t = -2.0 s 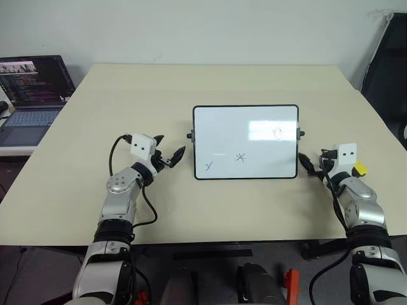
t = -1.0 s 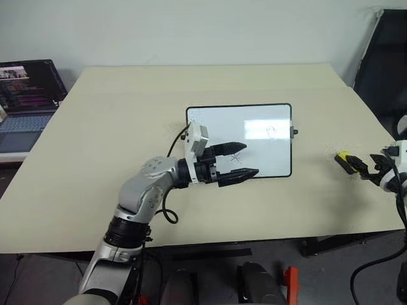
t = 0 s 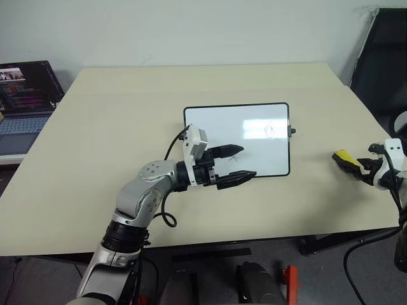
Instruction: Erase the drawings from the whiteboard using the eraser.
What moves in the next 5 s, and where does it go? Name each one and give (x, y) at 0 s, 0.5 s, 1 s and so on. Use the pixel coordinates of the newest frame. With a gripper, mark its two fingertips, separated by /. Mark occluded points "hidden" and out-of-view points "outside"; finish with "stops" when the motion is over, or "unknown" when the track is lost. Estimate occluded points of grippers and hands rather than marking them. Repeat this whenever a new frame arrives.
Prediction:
yellow and black eraser: (344, 161) (338, 142) (288, 87) (223, 142) (219, 152) (210, 171) (216, 142) (224, 148) (272, 139) (296, 145) (320, 151)
left gripper: (244, 149)/(257, 173) (229, 146)/(242, 171) (173, 141)/(188, 164) (172, 159)/(187, 182) (177, 157)/(191, 179) (176, 157)/(190, 178) (177, 153)/(191, 174) (181, 147)/(195, 169) (186, 136)/(199, 162) stops
right gripper: (336, 159)/(357, 159) (337, 147)/(346, 141) (287, 95)/(299, 83) (224, 148)/(231, 138) (222, 158)/(227, 148) (212, 177)/(217, 167) (219, 149)/(224, 140) (226, 155)/(232, 146) (273, 147)/(281, 136) (298, 152)/(306, 143) (322, 158)/(330, 150)

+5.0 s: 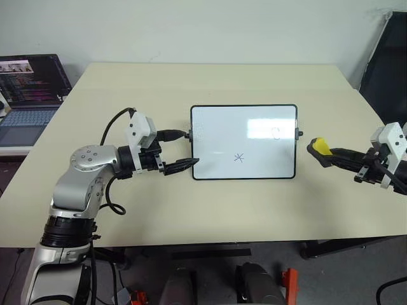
yellow and black eraser: (320, 151) (295, 147) (266, 143) (237, 164) (243, 145) (241, 142) (241, 138) (244, 135) (273, 151) (330, 142) (327, 131)
left gripper: (187, 133)/(200, 159) (187, 139)/(199, 164) (188, 147)/(201, 171) (189, 152)/(202, 175) (189, 151)/(203, 175) (195, 153)/(207, 177) (196, 151)/(209, 175) (198, 149)/(210, 173) (189, 139)/(201, 164) (180, 128)/(192, 154) (182, 127)/(194, 153)
right gripper: (322, 158)/(330, 150) (297, 154)/(304, 146) (268, 150)/(275, 141) (240, 170)/(244, 161) (244, 152)/(248, 142) (242, 149)/(246, 139) (242, 145)/(247, 135) (245, 142)/(250, 132) (276, 158)/(282, 149) (334, 148)/(340, 141) (331, 137)/(338, 130)

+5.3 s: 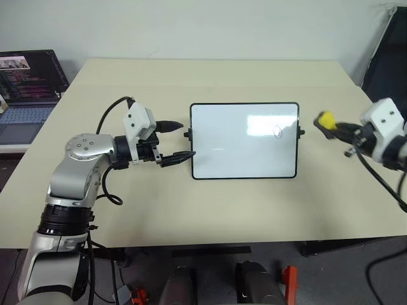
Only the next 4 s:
yellow and black eraser: (326, 124) (303, 113) (286, 111) (277, 135) (281, 122) (273, 124) (259, 143) (391, 83) (351, 149)
left gripper: (184, 126)/(196, 152) (190, 131)/(202, 158) (194, 135)/(206, 163) (195, 136)/(207, 163) (197, 137)/(208, 164) (197, 138)/(209, 165) (198, 140)/(209, 166) (242, 137)/(252, 167) (260, 156)/(268, 188)
right gripper: (329, 131)/(336, 124) (306, 120)/(312, 112) (288, 118)/(294, 111) (280, 142)/(284, 132) (282, 129)/(287, 120) (274, 131)/(279, 122) (262, 149)/(267, 140) (390, 97)/(402, 93) (352, 154)/(359, 150)

